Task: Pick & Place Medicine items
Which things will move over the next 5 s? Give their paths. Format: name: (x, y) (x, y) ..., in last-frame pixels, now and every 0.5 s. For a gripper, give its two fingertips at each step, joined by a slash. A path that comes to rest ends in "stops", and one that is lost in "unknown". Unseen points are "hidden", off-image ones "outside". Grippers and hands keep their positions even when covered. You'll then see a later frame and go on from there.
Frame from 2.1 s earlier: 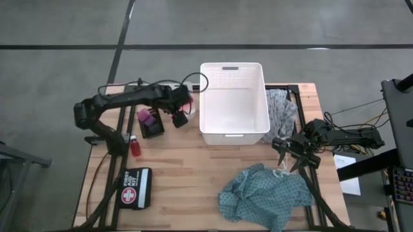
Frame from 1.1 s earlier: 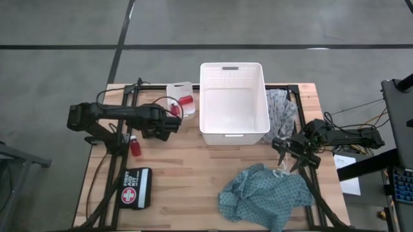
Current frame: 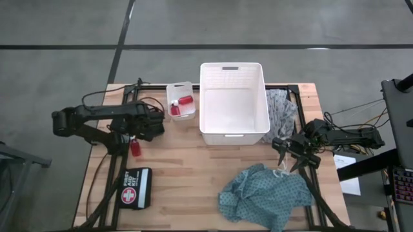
robot's left gripper: (126, 134)/(135, 137) (130, 132)/(139, 134) (133, 133)/(141, 134) (141, 126)/(148, 127) (143, 123)/(150, 120) (144, 129)/(150, 126) (138, 137)/(145, 133) (133, 143)/(140, 139) (132, 140)/(139, 138) (131, 141)/(138, 140) (136, 138)/(143, 137)

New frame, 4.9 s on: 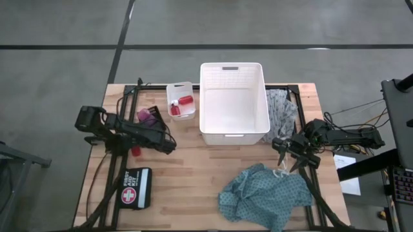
robot's left gripper: (135, 138)/(142, 137) (139, 140)/(147, 139) (134, 147)/(142, 146) (133, 149)/(140, 147) (133, 149)/(140, 147) (127, 153)/(133, 149) (128, 152)/(134, 147) (147, 151)/(154, 148) (160, 147)/(168, 148) (150, 143)/(156, 146) (147, 143)/(153, 147)

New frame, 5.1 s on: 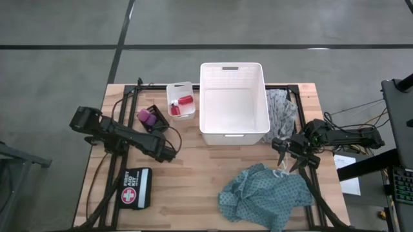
robot's left gripper: (145, 144)/(151, 148) (146, 143)/(151, 148) (154, 146)/(160, 151) (170, 143)/(175, 148) (151, 143)/(156, 149) (147, 142)/(151, 148) (148, 142)/(152, 148) (147, 143)/(151, 151) (149, 141)/(154, 150) stops

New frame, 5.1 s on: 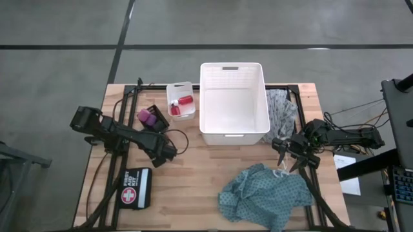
red bottle with white cap: hidden hidden (176, 133) (177, 115) (177, 94) (179, 88) (180, 88) (180, 91) stops
robot's left gripper: (151, 145)/(153, 150) (154, 151)/(156, 156) (163, 142)/(165, 147) (165, 114)/(168, 119) (169, 97)/(173, 101) (171, 94)/(175, 97) (172, 94)/(175, 98) (172, 96)/(175, 100) (171, 95)/(176, 101) (171, 95)/(176, 102) (175, 99)/(180, 107)

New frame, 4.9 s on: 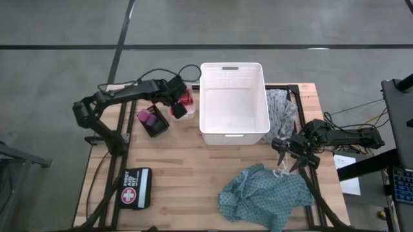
robot's left gripper: (174, 97)/(179, 105) (174, 109)/(179, 117) (171, 124)/(176, 132) (179, 129)/(183, 137) (185, 134)/(187, 144) (178, 137)/(178, 149) (166, 136)/(166, 147) (166, 138)/(166, 149) (167, 142)/(166, 152) stops

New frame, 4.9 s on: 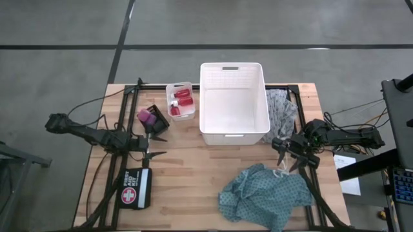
robot's right gripper: (289, 172)/(278, 166) (287, 168)/(277, 160) (280, 151)/(272, 143) (273, 132)/(270, 125) (279, 116)/(283, 113) (277, 115)/(281, 113) (287, 116)/(294, 114) (286, 115)/(294, 114) (281, 114)/(288, 113) (279, 112)/(292, 109) (282, 107)/(297, 102)

